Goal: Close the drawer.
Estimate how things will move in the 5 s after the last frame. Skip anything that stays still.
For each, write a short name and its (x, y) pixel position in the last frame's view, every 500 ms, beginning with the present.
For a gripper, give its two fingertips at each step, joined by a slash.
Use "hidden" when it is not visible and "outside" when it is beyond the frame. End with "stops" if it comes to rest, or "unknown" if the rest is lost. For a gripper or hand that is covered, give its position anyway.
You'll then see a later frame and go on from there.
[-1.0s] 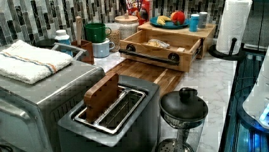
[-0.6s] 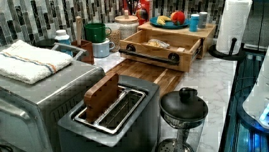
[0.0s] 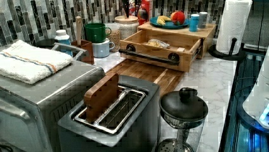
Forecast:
wooden drawer with black handle: (160, 50) (160, 50) (160, 50) (160, 50) (160, 50) (160, 50) (160, 50) (160, 50) (162, 48) (164, 46) (167, 44)
black robot gripper: (128, 18)/(136, 17) (126, 30)/(143, 26) (126, 37)/(134, 34) (127, 44)/(128, 43) (133, 56)/(135, 55) (140, 68)/(142, 67) (142, 68)/(144, 67) (144, 65)/(146, 64) (147, 63)/(149, 62) (150, 61)/(152, 60) (157, 55)/(158, 54)

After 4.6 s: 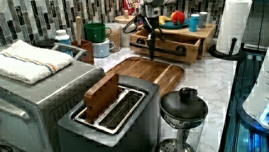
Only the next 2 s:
wooden drawer with black handle: (165, 46) (168, 44) (170, 43) stops
black robot gripper: (151, 60)/(153, 59) (158, 53)/(159, 53) (162, 50)/(163, 49) stops

